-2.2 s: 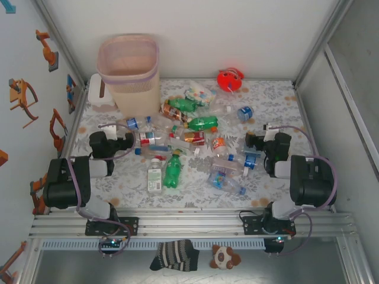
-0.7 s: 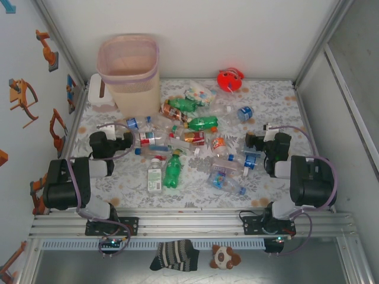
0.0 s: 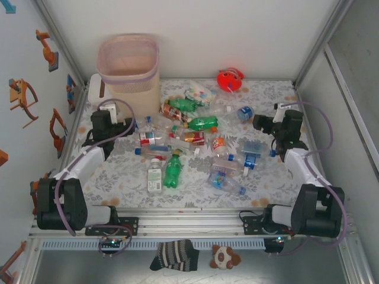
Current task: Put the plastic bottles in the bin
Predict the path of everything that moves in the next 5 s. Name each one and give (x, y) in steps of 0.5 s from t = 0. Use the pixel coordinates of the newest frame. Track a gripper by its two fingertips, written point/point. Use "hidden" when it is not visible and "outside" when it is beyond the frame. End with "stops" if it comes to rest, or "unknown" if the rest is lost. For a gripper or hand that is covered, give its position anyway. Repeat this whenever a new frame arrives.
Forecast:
clear bottle with white label: (155, 177) (155, 177) (155, 177) (154, 177) (153, 177) (153, 176) (154, 173) (155, 153) (149, 108) (142, 79) (139, 67)
robot's left gripper: (110, 122)/(130, 121) (126, 132)/(145, 130) (141, 158)/(162, 157) (143, 176)/(161, 174) (145, 182)/(164, 182) (146, 181)/(162, 181) (147, 178)/(161, 179) (151, 159)/(164, 160) (141, 112)/(155, 112) (131, 62)/(145, 62) (131, 39)/(145, 40)
robot's right gripper: (257, 116)/(274, 118) (251, 125)/(265, 128) (242, 132)/(256, 135) (242, 132)/(256, 136) (241, 133)/(255, 136) (240, 133)/(255, 136) (240, 133)/(254, 136) (241, 133)/(256, 136) (243, 133)/(258, 136) (244, 128)/(259, 131) (244, 128)/(260, 131)

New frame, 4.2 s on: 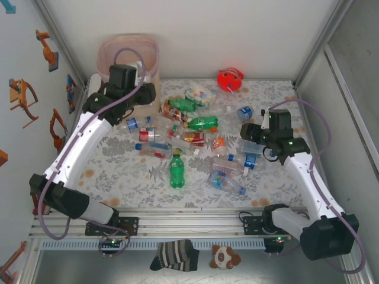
clear bottle with white label: (143, 86) (141, 74) (138, 62) (137, 55) hidden hidden hidden hidden hidden hidden hidden
robot's left gripper: (136, 90)/(150, 89) (130, 47)/(145, 47) (132, 47)/(146, 48) (135, 67)/(147, 67) (137, 78)/(150, 78) (136, 75)/(151, 75) (131, 62)/(147, 61) (125, 65)/(142, 65) (127, 97)/(144, 99) (136, 130)/(151, 128) (138, 149)/(147, 137)

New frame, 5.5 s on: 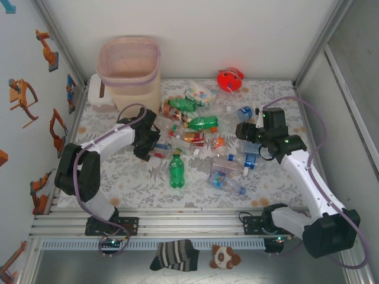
clear blue-capped bottle with red and blue label: (154, 150) (154, 150) (153, 150) (144, 137) (135, 125) (127, 90) (126, 62) (130, 48) (135, 52) hidden hidden
robot's left gripper: (148, 156)/(156, 143) (153, 156)/(160, 143) (154, 156)/(160, 145) (151, 152)/(156, 143) (137, 131)/(142, 122) (126, 94)/(136, 91) (122, 69)/(135, 70) (125, 51)/(137, 54) (131, 60)/(142, 63) (129, 71)/(139, 72) (130, 77)/(140, 78)

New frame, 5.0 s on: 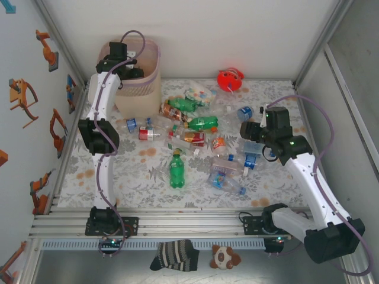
robot's left gripper: (130, 77)/(141, 78) (129, 76)/(143, 77) (128, 69)/(143, 70) (121, 50)/(136, 49) (117, 74)/(129, 66) (103, 106)/(109, 93) (116, 135)/(117, 122) (126, 136)/(124, 122) (127, 130)/(123, 116) (128, 132)/(125, 120) (128, 132)/(125, 121)

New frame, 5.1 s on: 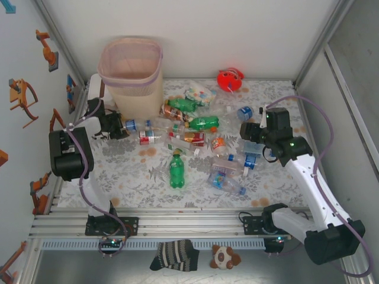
small clear bottle with blue label: (133, 125) (124, 116) (114, 110) (103, 86) (106, 76) (113, 69) (119, 64) hidden hidden hidden hidden
robot's left gripper: (128, 132)/(125, 121) (117, 123)/(114, 112) (105, 114)/(103, 103) (89, 86)/(93, 76) (87, 50)/(97, 44) (106, 42)/(118, 40) (117, 60)/(127, 59) (120, 73)/(130, 72) (119, 74)/(133, 73) (115, 60)/(130, 58) (124, 69)/(139, 71)

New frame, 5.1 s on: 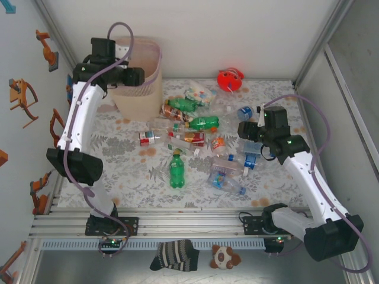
clear bottle with red cap and red label: (152, 137) (152, 137) (152, 137) (152, 139) (152, 141) (153, 140) (152, 138) (151, 133) (149, 108) (142, 70) (136, 38)
robot's left gripper: (127, 75)/(142, 77) (139, 110)/(152, 114) (149, 128)/(159, 139) (151, 128)/(159, 141) (148, 135)/(156, 147) (145, 148)/(154, 157) (145, 149)/(153, 156) (144, 140)/(152, 147) (144, 116)/(153, 122) (139, 75)/(149, 81) (133, 48)/(144, 51)

